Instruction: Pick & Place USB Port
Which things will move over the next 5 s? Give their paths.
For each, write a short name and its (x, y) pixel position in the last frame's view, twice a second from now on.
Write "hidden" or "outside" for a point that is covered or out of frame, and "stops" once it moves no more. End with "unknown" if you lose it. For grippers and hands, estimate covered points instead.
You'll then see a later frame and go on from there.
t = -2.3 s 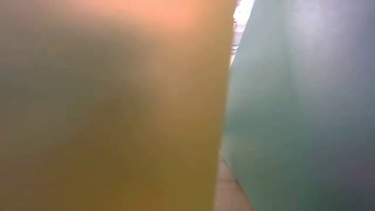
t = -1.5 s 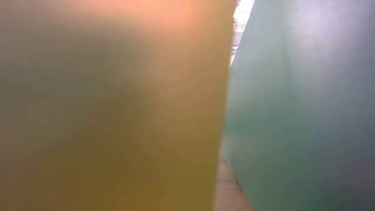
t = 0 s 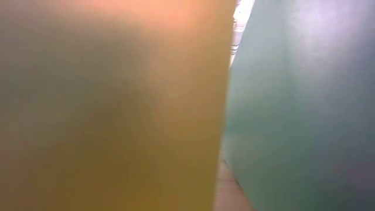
yellow plastic bin: (112, 104) (112, 104) (112, 104) (112, 104) (110, 104) (106, 103) (101, 103) stops
green plastic bin: (304, 105) (304, 105) (304, 105) (304, 105) (302, 106) (299, 108) (295, 109) stops

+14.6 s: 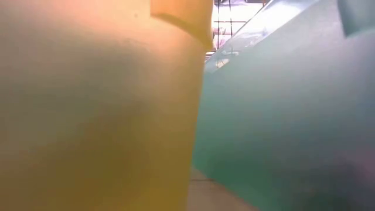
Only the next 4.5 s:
green plastic bin: (294, 108) (287, 106) (282, 105) (288, 106) stops

